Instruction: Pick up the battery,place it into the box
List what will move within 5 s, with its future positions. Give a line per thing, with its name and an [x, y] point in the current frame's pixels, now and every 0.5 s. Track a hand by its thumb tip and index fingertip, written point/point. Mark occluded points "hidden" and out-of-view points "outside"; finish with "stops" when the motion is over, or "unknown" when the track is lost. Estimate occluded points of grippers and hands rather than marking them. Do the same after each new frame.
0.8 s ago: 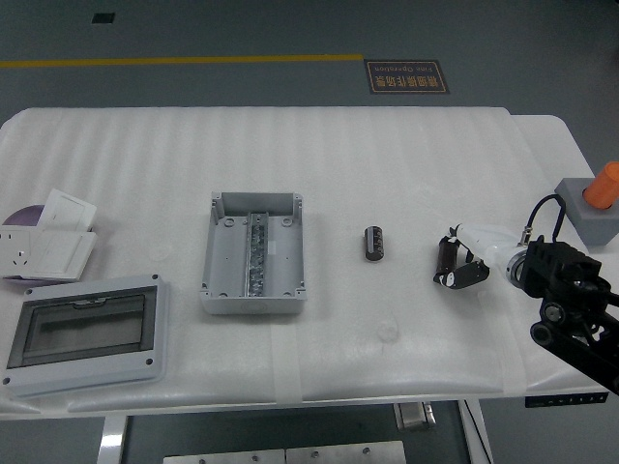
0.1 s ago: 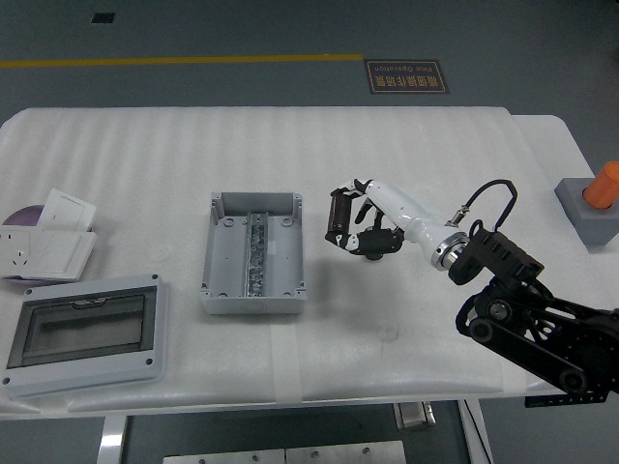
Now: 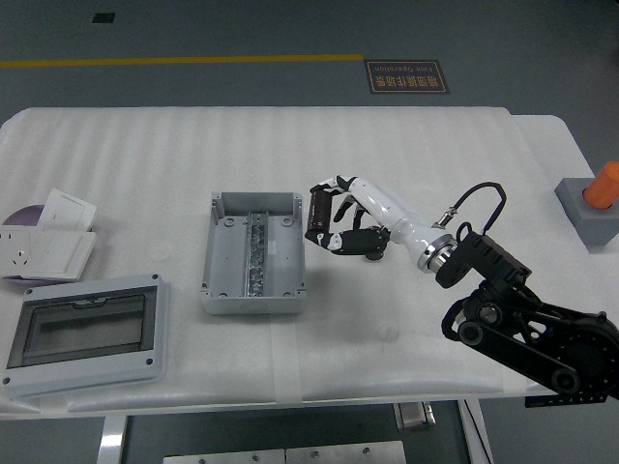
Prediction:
dark cylindrical battery: [319, 214] [299, 249] [282, 277] [277, 276] stops
dark battery with grey stripe: [373, 243] [373, 243] [373, 243] [373, 243] [373, 243] [374, 243] [364, 234] [332, 211] [280, 211] [282, 233] [284, 239]
white and black robot hand: [308, 234]/[311, 189] [277, 251]/[282, 203] [271, 263]/[278, 214] [352, 261]/[361, 216] [365, 265]/[374, 218] [366, 258]/[372, 216] [359, 249]/[360, 216] [328, 229]/[327, 191] [275, 230]/[275, 189] [282, 235]/[288, 188] [355, 196]/[371, 153]

